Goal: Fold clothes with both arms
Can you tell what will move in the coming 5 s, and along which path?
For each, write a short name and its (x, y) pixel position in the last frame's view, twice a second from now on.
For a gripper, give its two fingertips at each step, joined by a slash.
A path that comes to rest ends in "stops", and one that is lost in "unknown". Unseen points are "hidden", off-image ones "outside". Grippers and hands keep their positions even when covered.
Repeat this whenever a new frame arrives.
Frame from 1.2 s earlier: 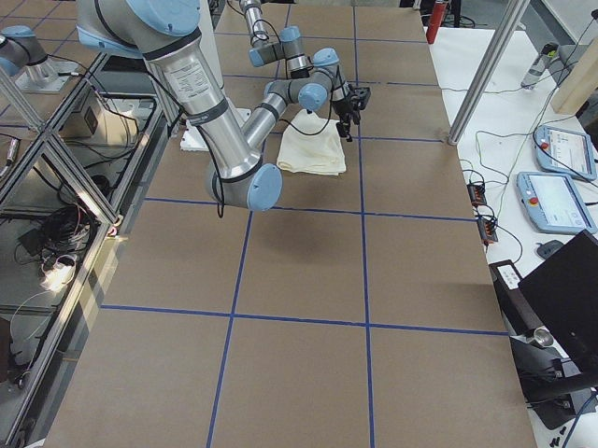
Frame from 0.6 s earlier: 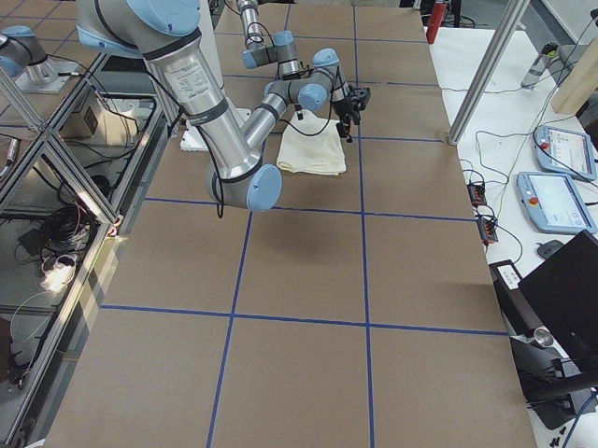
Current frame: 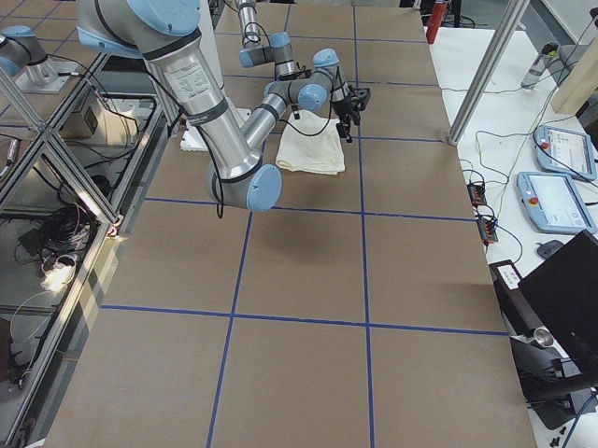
robot's left gripper: (298, 120)/(298, 120) (298, 118)/(298, 118) (300, 107)/(300, 108) (301, 110)/(302, 111) (302, 115)/(303, 117) (302, 114)/(302, 116) (310, 100)/(309, 102) (331, 61)/(325, 67) (344, 19)/(334, 28) outside outside/(323, 0)
robot's right gripper: (357, 126)/(350, 142) (357, 128)/(350, 144) (357, 128)/(350, 144) (357, 128)/(350, 144) (357, 129)/(350, 144) (356, 129)/(350, 145) (358, 129)/(353, 145) (363, 160)/(365, 179) (354, 226)/(364, 252) (316, 278)/(321, 310) (303, 289)/(305, 322)

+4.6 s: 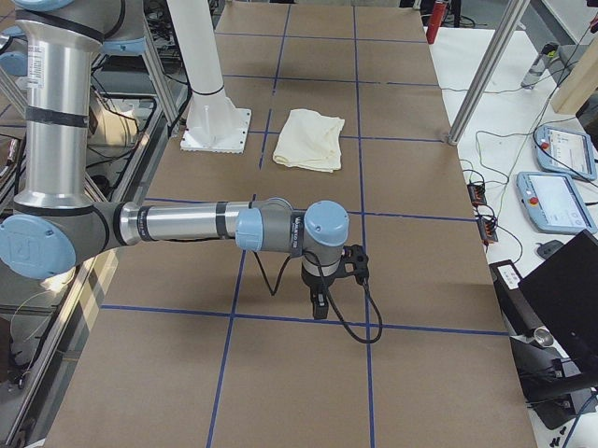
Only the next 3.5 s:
robot's right gripper: (312, 281)/(317, 313) (303, 289)/(305, 322) (298, 291)/(299, 324) (293, 293)/(295, 326) (294, 292)/(296, 325) (295, 291)/(297, 324) (296, 290)/(298, 323) (298, 285)/(300, 318)

